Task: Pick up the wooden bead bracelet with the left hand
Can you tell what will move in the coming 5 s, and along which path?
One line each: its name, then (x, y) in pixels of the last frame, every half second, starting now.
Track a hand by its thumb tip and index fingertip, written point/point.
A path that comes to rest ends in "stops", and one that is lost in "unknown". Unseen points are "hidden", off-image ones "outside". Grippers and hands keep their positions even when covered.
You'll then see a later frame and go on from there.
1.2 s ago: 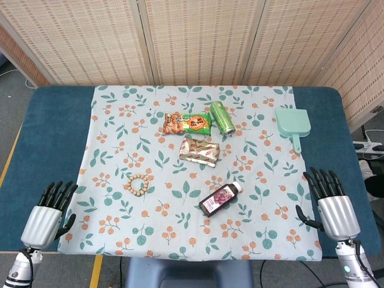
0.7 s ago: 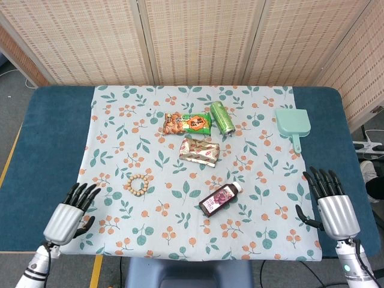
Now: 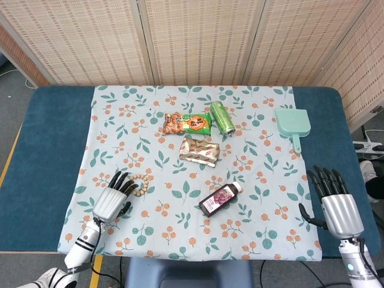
wooden bead bracelet: (138, 185) (138, 185) (136, 187) (129, 179) (121, 170) (101, 149) (102, 140) (107, 138) (115, 148) (122, 158) (127, 162)
left robot hand: (130, 203)/(137, 185) (132, 200)/(139, 187) (133, 198)/(137, 188) (129, 186)/(133, 177) (125, 172)/(128, 164) (102, 151)/(105, 149) (98, 143)/(106, 146) (102, 138)/(111, 145) (109, 145)/(118, 156) (114, 153)/(125, 165) (120, 156)/(129, 170)
right robot hand: (300, 204)/(308, 171) (299, 205)/(307, 172) (299, 205)/(307, 172) (300, 204)/(307, 172) (301, 204)/(308, 171) (299, 205)/(306, 172) (297, 207)/(303, 174) (294, 209)/(299, 175) stops

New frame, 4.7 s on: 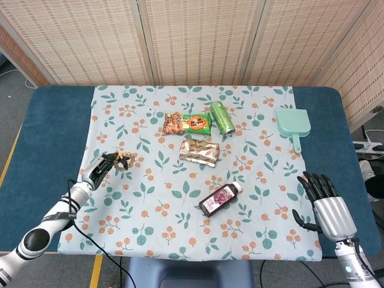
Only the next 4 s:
wooden bead bracelet: (124, 161) (129, 163) (129, 160) (128, 165) (128, 167) (129, 165) (124, 164) (135, 184) (135, 189)
left robot hand: (116, 155)/(127, 169) (122, 157)/(131, 172) (121, 157)/(131, 170) (122, 158)/(132, 173) (121, 161)/(131, 175) (121, 162)/(132, 175) (115, 169)/(129, 174) (121, 186)/(134, 183) (127, 194)/(133, 171)

